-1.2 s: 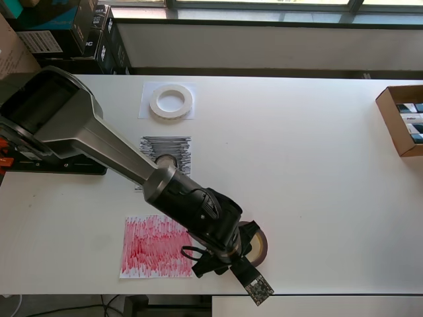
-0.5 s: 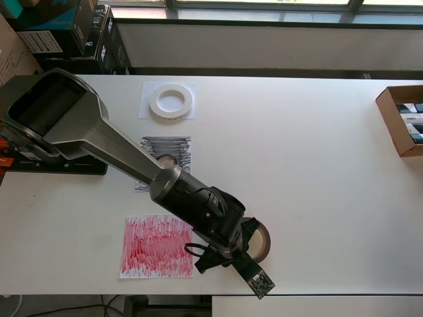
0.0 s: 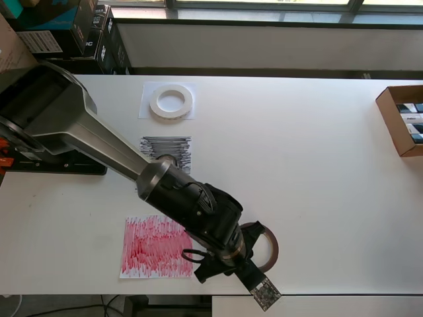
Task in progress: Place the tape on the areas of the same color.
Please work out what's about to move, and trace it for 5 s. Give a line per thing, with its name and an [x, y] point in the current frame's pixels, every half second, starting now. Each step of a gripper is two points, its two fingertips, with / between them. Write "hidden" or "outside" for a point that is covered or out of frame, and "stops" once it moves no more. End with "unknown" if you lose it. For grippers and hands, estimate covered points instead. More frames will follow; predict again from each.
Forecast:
dark red tape roll: [252, 248] [218, 250] [185, 251] [158, 251] [161, 244] stops
robot's right gripper: [240, 258]/[236, 261] [208, 295]/[204, 300] [139, 289]/[135, 293] [146, 264]/[143, 268] [150, 257]/[146, 261] [150, 257]/[146, 261] [150, 256]/[141, 266] [163, 250]/[154, 261] [207, 207]/[201, 224] [255, 97]/[259, 107] [225, 34]/[226, 35]

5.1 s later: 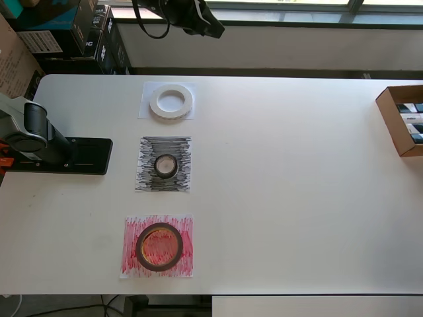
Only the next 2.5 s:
robot's right gripper: [218, 30]/[219, 31] [164, 29]/[164, 29] [116, 66]/[116, 66] [108, 92]/[108, 92] [110, 96]/[110, 96] [110, 96]/[110, 96]

